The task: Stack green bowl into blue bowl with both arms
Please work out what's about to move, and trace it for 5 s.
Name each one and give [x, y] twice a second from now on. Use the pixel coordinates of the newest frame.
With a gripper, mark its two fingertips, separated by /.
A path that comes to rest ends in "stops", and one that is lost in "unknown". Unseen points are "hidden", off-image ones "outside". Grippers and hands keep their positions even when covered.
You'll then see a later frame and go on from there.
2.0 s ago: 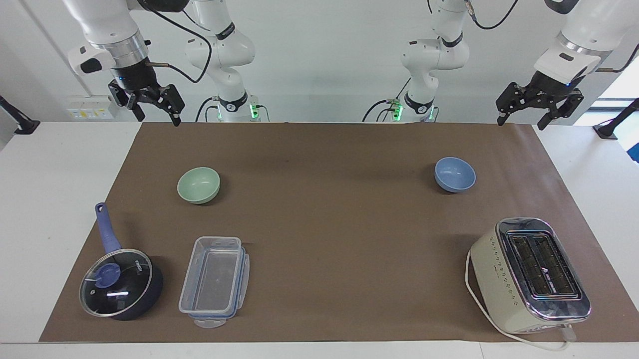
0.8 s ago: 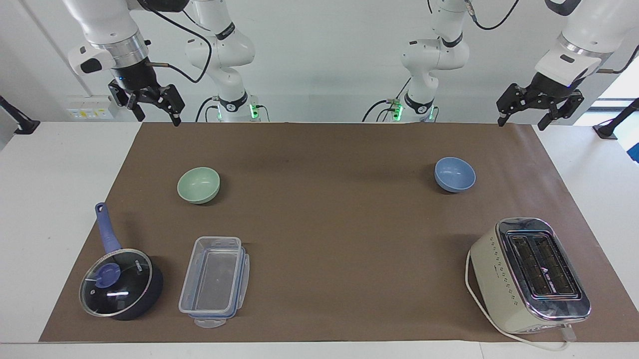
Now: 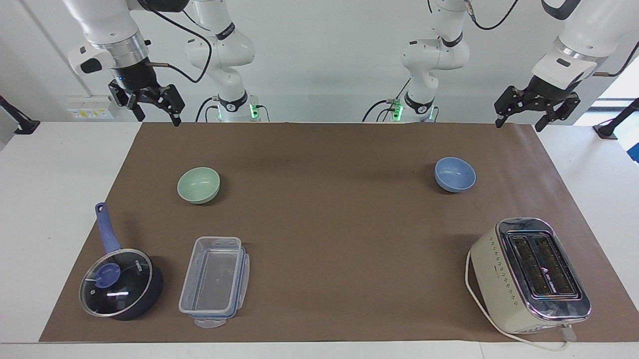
blue bowl: [455, 175] [455, 175] [455, 175] [455, 175] [455, 175] [455, 175] [455, 175] [455, 175] [455, 171] [436, 167] [387, 166]
robot's left gripper: [500, 125]/[537, 129] [499, 125]/[536, 128] [498, 125]/[535, 128] [507, 135]/[541, 137] [482, 166]/[510, 168] [472, 176]/[495, 177] [473, 176]/[486, 177] [473, 175]/[476, 175] [472, 172]/[473, 172] [457, 168]/[458, 168] [402, 166]/[403, 166]

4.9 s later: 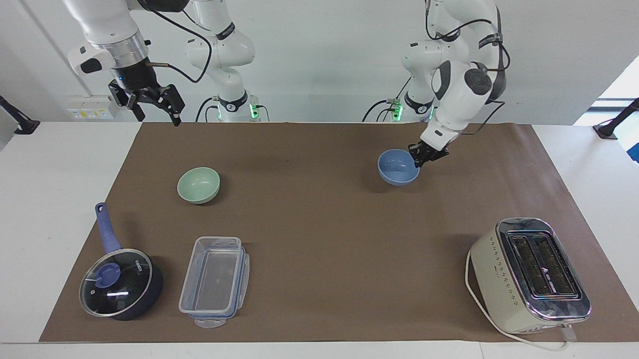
blue bowl: [398, 167] [346, 165] [324, 171] stops
robot's left gripper: [417, 167]/[418, 167] [362, 164]/[363, 164] [342, 170]/[343, 170] [338, 171]/[345, 171] [346, 167]/[372, 168] [422, 145]/[453, 149] [473, 128]/[508, 132] [474, 131]/[510, 135] [486, 127]/[521, 131] [481, 129]/[517, 134] [483, 125]/[517, 129]
robot's right gripper: [143, 119]/[177, 124] [143, 119]/[177, 124] [143, 119]/[177, 124] [143, 119]/[177, 124] [143, 119]/[177, 124] [143, 119]/[177, 124] [143, 119]/[177, 124] [143, 119]/[177, 124] [142, 119]/[176, 124] [141, 123]/[175, 125] [163, 161]/[194, 161]

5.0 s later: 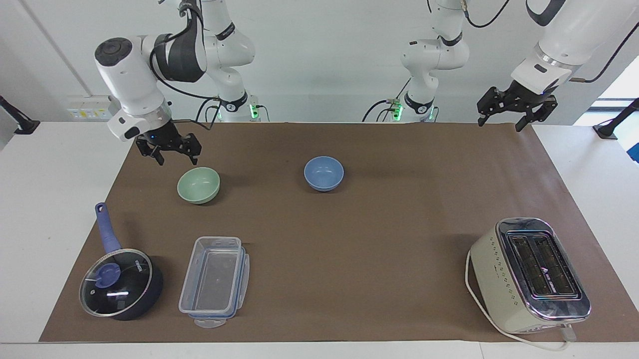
green bowl: [199, 185] [199, 185] [199, 185] [199, 185] [202, 169] [228, 158] [280, 158] [310, 161] [318, 164] [322, 165] [324, 165]
robot's right gripper: [164, 163]/[194, 163] [163, 183]/[191, 180] [167, 187]/[192, 184] [178, 187]/[186, 186] [172, 176]/[173, 176] [202, 161]/[204, 161] [264, 163]/[266, 163] [285, 162]/[286, 162] [296, 167]/[298, 167] [301, 168]/[302, 168] [304, 168]/[305, 168]

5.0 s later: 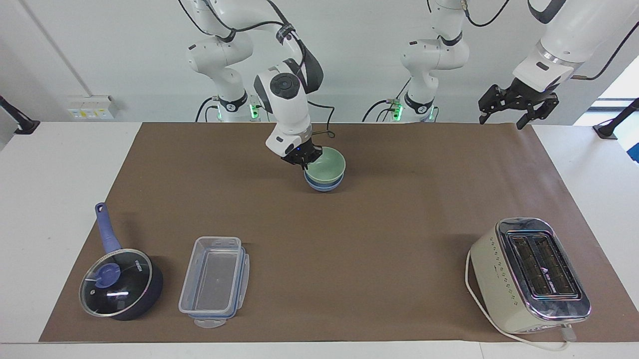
robot's right gripper: [304, 168]/[306, 168] [306, 169]/[307, 168] [305, 170]/[307, 170] [307, 170]/[309, 170] [305, 170]/[309, 170] [298, 172]/[313, 170] [259, 172]/[288, 171] [200, 155]/[230, 156] [158, 134]/[189, 139] [143, 114]/[178, 118] [125, 108]/[160, 111]

